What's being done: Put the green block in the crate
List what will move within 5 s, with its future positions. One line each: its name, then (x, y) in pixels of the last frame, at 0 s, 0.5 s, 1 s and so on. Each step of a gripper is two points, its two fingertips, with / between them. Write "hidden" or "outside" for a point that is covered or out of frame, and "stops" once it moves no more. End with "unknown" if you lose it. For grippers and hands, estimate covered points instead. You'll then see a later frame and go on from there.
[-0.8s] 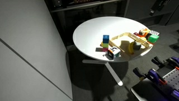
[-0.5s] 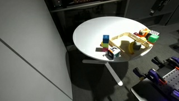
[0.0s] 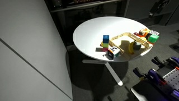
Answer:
green block: (153, 39) (153, 39) (153, 39) (153, 39) (153, 39) (153, 39) (153, 39) (153, 39) (152, 37) (150, 35) (145, 34)
black gripper: (149, 17)/(151, 18) (149, 22)/(152, 23) (150, 26)/(153, 27) (150, 30)/(153, 32) (149, 33)/(153, 35) (147, 36)/(151, 37) (146, 38)/(152, 37) (147, 38)/(151, 38) (147, 36)/(150, 37) (146, 33)/(149, 34) (142, 32)/(144, 34)

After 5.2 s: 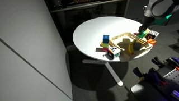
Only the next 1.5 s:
green block: (142, 34) (135, 41) stops
yellow banana: (131, 48) (125, 49) stops
black gripper: (139, 33)/(141, 34) (136, 33)/(140, 34) (139, 33)/(142, 35) (144, 29)/(146, 31)

